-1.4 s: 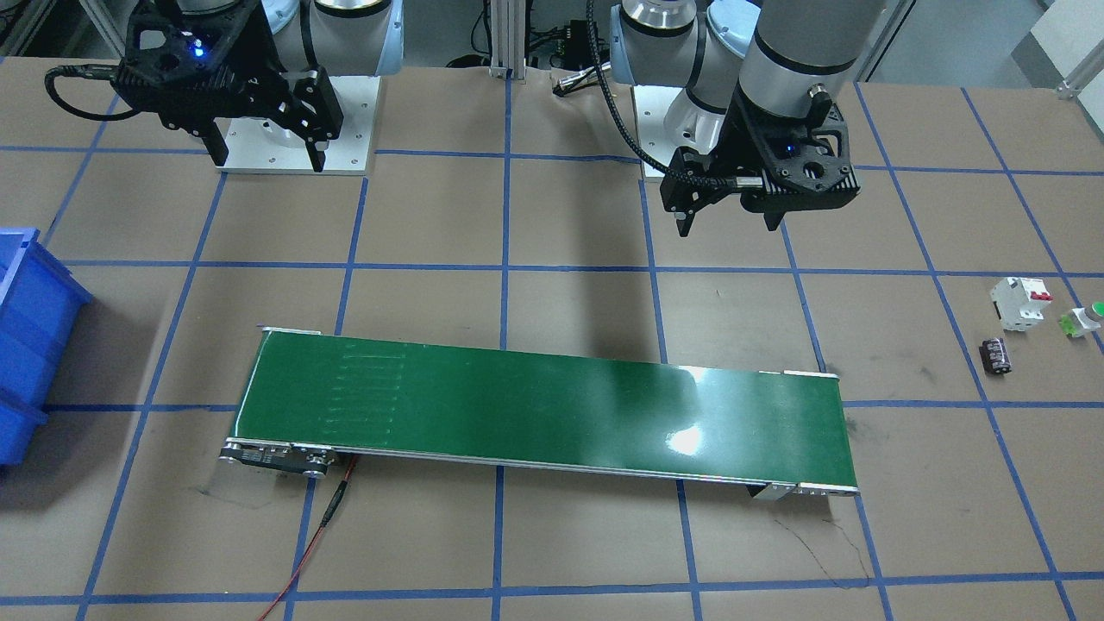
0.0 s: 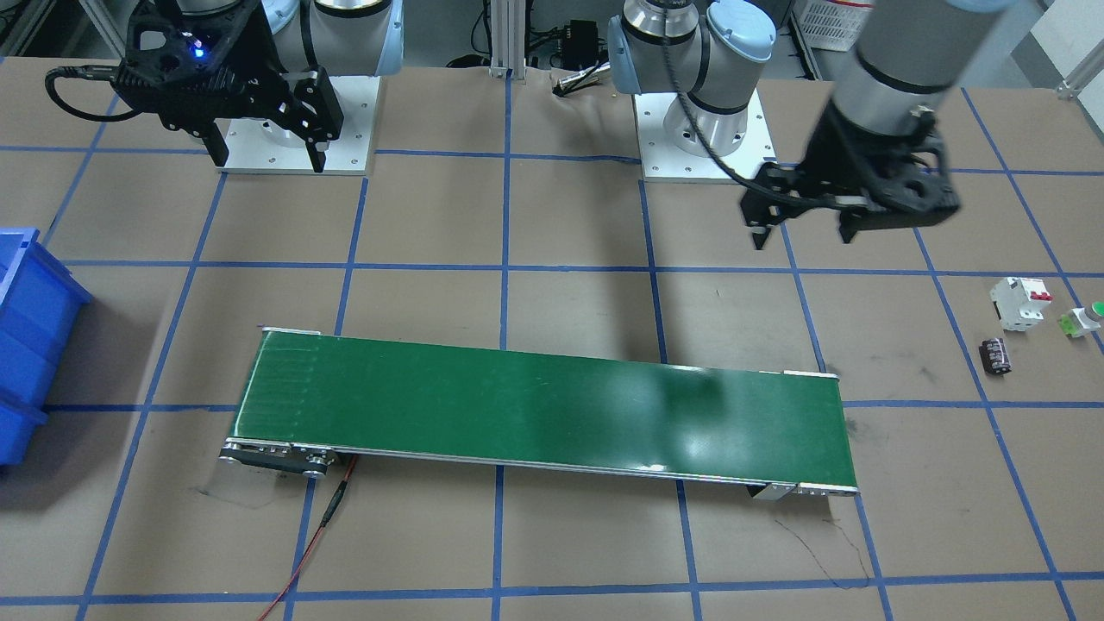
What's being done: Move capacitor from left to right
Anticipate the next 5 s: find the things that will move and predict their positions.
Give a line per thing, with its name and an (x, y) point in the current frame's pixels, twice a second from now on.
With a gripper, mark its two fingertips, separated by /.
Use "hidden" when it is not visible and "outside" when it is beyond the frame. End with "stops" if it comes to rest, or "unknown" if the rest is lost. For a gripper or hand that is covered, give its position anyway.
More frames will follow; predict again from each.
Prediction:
small black capacitor: (995, 355) (995, 355) (995, 355) (995, 355) (995, 355) (995, 355) (993, 352) (986, 343) (979, 334) (913, 342) (859, 373)
robot's left gripper: (839, 238)/(760, 244) (979, 252)/(907, 259) (1079, 315)/(1009, 317) (1067, 363)/(1004, 360) (1040, 366)/(982, 357) (1029, 365)/(974, 355) (1021, 366)/(976, 358) (1005, 363)/(985, 360) (1006, 348)/(985, 346) (922, 348)/(898, 347) (861, 390)/(837, 388)

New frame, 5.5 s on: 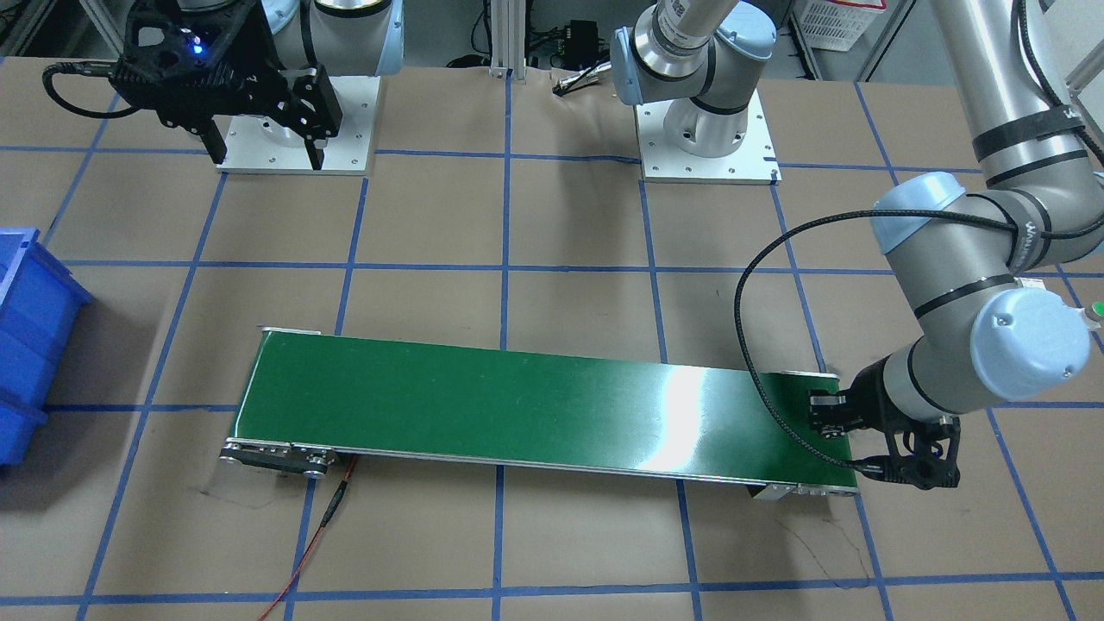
small black capacitor: (825, 412) (811, 415) (798, 417) (790, 419) (746, 418) (713, 416) (684, 414) (648, 411) (613, 408) (578, 406) (544, 403)
robot's left gripper: (838, 422)/(813, 420) (836, 440)/(811, 438) (814, 429)/(790, 427) (807, 427)/(781, 426) (804, 389)/(734, 385) (804, 244)/(721, 239) (801, 216)/(714, 209) (802, 221)/(716, 213) (801, 231)/(715, 224) stops
robot's right gripper: (316, 164)/(226, 158) (312, 164)/(221, 158) (318, 213)/(227, 208) (333, 315)/(247, 311) (348, 367)/(270, 364) (353, 377)/(279, 381) (352, 389)/(285, 401) (360, 383)/(298, 395) stops

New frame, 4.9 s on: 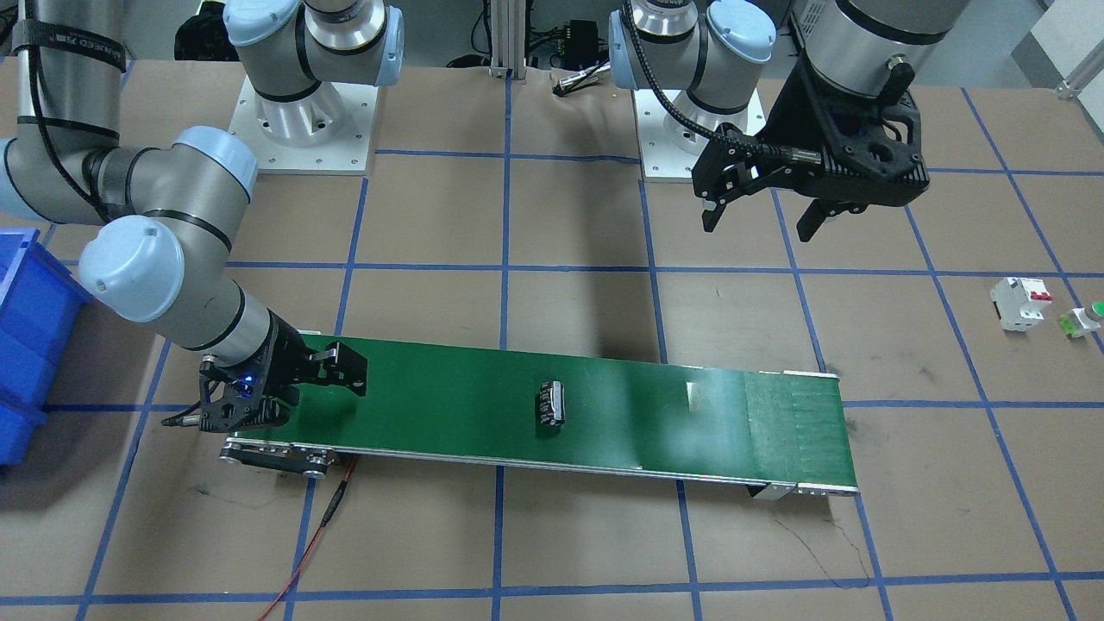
small black capacitor: (550, 404) (517, 401) (482, 398) (447, 395) (411, 391) (376, 390) (341, 389) hidden hidden hidden hidden
robot's right gripper: (361, 387)/(299, 396) (361, 389)/(299, 397) (362, 389)/(300, 397) (362, 391)/(301, 397) (371, 390)/(310, 395) (390, 387)/(329, 390) (362, 384)/(313, 384) (322, 376)/(298, 376) (164, 341)/(133, 344) outside outside

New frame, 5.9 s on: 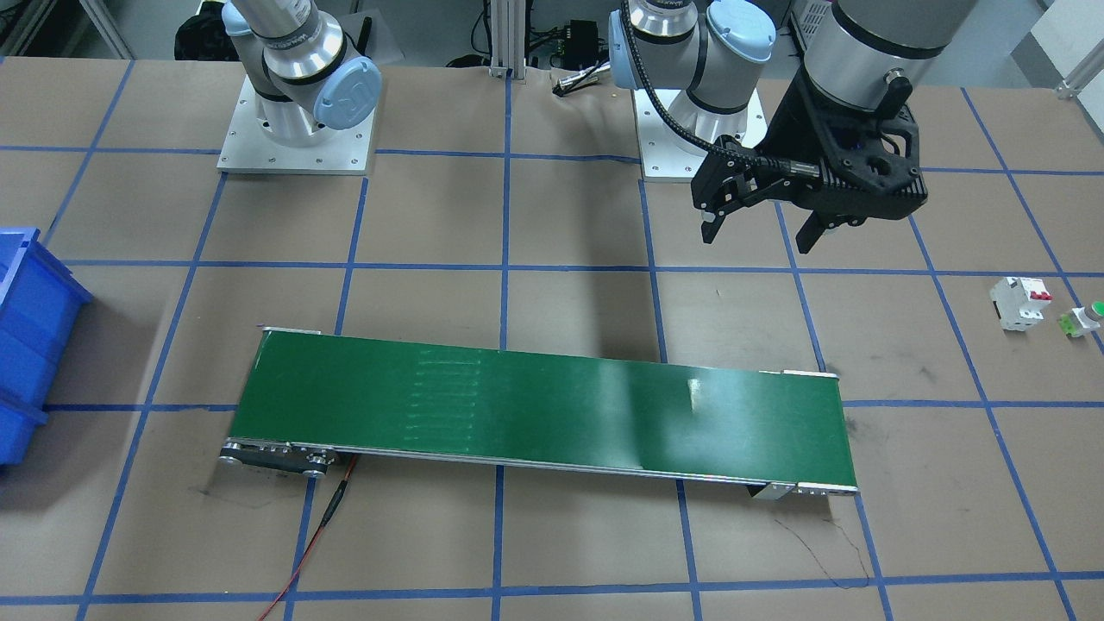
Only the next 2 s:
robot's right gripper: outside (33, 237)/outside (245, 184)/(150, 199) (368, 159)/(278, 166) (358, 169)/(267, 173)

